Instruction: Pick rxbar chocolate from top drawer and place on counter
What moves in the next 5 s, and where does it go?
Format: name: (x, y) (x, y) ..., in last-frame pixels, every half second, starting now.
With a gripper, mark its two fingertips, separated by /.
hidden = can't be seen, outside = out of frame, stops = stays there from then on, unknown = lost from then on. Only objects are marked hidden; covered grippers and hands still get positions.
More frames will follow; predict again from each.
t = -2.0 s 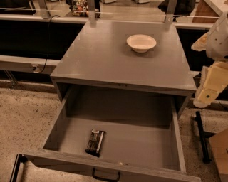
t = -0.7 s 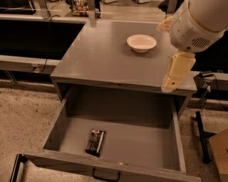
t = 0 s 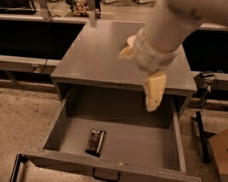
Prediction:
robot gripper with yellow fingers: (119, 57)/(151, 111) (111, 73)/(146, 120) (103, 90)/(140, 129) (91, 103)/(130, 133) (87, 107)/(126, 134) (84, 110)/(125, 135) (77, 120)/(121, 136) (72, 126)/(117, 143) (67, 137)/(110, 154) (65, 141)/(107, 157) (69, 143)/(106, 156)

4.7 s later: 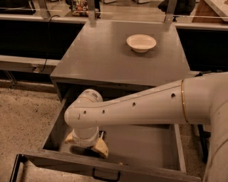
black rxbar chocolate bar: (95, 143) (95, 143) (95, 143) (95, 142) (93, 141) (91, 140) (100, 132) (116, 118) (133, 99) (142, 88) (148, 80)
robot gripper with yellow fingers: (65, 143)/(106, 157) (72, 143)/(106, 155) (79, 144)/(105, 153) (83, 145)/(103, 151) (83, 143)/(99, 148) (81, 141)/(99, 147) (89, 132)/(107, 141) (104, 118)/(123, 127) (121, 99)/(140, 108) (131, 88)/(149, 97) (138, 80)/(156, 89)

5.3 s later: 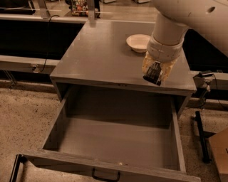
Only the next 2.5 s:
black rxbar chocolate bar: (155, 73) (159, 68) (161, 69) (159, 76) (159, 79) (159, 79)
robot gripper with yellow fingers: (144, 72)/(162, 80) (149, 67)/(166, 76) (151, 67)/(168, 76) (144, 62)/(178, 78) (140, 54)/(185, 77) (139, 48)/(189, 76)

